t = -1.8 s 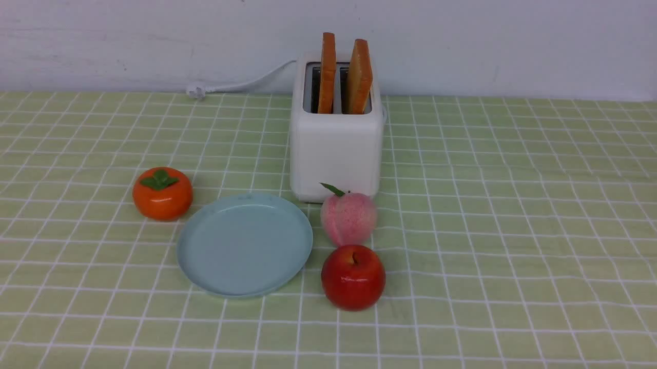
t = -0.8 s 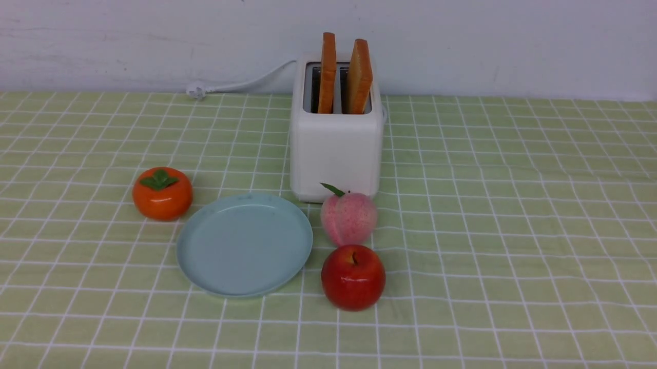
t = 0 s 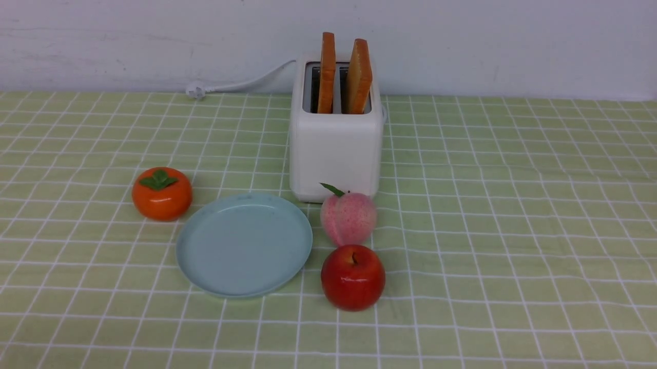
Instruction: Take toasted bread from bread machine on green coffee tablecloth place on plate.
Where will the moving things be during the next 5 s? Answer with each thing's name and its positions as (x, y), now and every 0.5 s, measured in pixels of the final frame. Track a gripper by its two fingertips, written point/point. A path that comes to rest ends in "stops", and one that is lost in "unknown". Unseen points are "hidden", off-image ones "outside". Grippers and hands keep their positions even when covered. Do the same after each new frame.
slice of toasted bread: (326, 80) (326, 80) (326, 80) (329, 79) (320, 76) (330, 56) (327, 72) (261, 215) (255, 216) (248, 218) (239, 225)
robot's left gripper: outside (77, 166)/(77, 166) (245, 103)/(266, 103) (322, 81)/(357, 83) (314, 72)/(339, 72) (320, 15)/(329, 15) (293, 40)/(303, 37) (246, 191)/(255, 189) (241, 205)/(249, 203) (226, 191)/(251, 189) (207, 165)/(247, 163)

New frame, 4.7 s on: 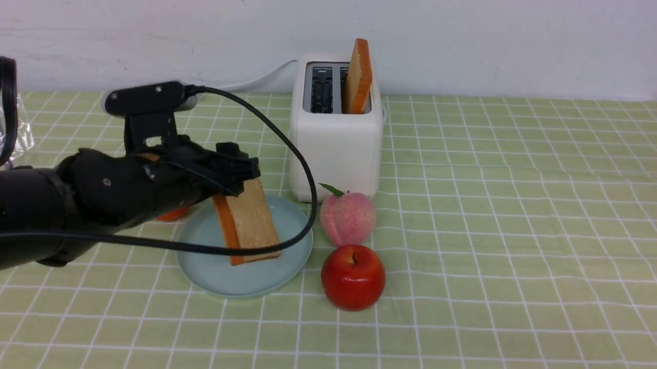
slice of toasted bread: (245, 218) (235, 230) (225, 242) stops
slice of toasted bread: (358, 82) (358, 82) (358, 82) (358, 82) (358, 82) (358, 82) (358, 82) (358, 82) (358, 82) (358, 82) (363, 45)
robot's left gripper: (208, 166)/(247, 162) (219, 172)/(243, 170) (235, 120)/(235, 120) (103, 200)/(103, 200) (41, 264)/(41, 264) (36, 260)/(36, 260) (24, 253)/(24, 253) (82, 297)/(82, 297) (104, 325)/(104, 325) (101, 322)/(102, 322) (100, 320)/(101, 321)
robot's right gripper: outside outside outside/(646, 368) (573, 357)/(574, 356) (555, 297)/(557, 296) (545, 292)/(546, 292) (540, 281)/(542, 280) (460, 138)/(462, 138) (365, 49)/(396, 46) (347, 83)/(371, 79) (358, 51)/(367, 50)

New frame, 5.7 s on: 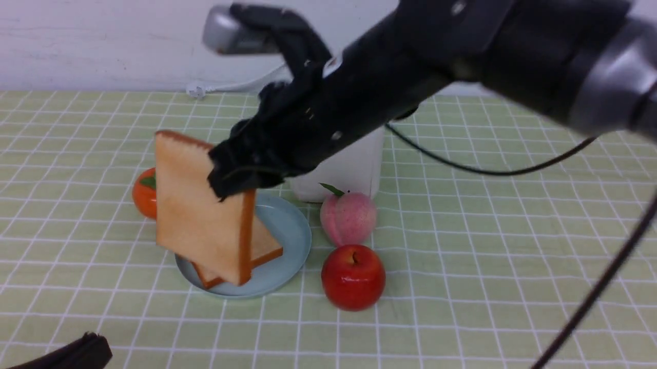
slice of toasted bread: (204, 207) (221, 228) (238, 249) (245, 257) stops
robot's left gripper: (100, 344)/(102, 345) (102, 348)/(106, 350) (102, 348)/(106, 350) (96, 342)/(100, 344) (91, 338)/(97, 341) (90, 338)/(98, 341) (90, 338)/(99, 342) (90, 338)/(99, 342) (90, 338)/(100, 342) (89, 337)/(100, 342) (25, 336)/(25, 336)
robot's right gripper: (220, 181)/(230, 178) (224, 210)/(233, 210) (259, 216)/(292, 213) (369, 142)/(375, 139) (497, 243)/(498, 242) (594, 354)/(596, 353) outside outside outside stops

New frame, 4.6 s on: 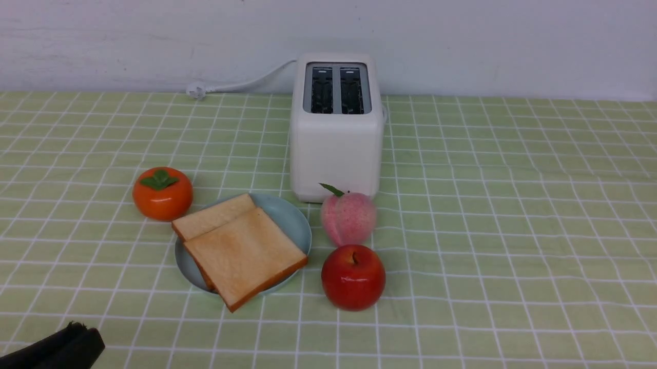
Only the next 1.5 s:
robot's left gripper: (84, 334)/(96, 338) (7, 359)/(7, 359) outside outside

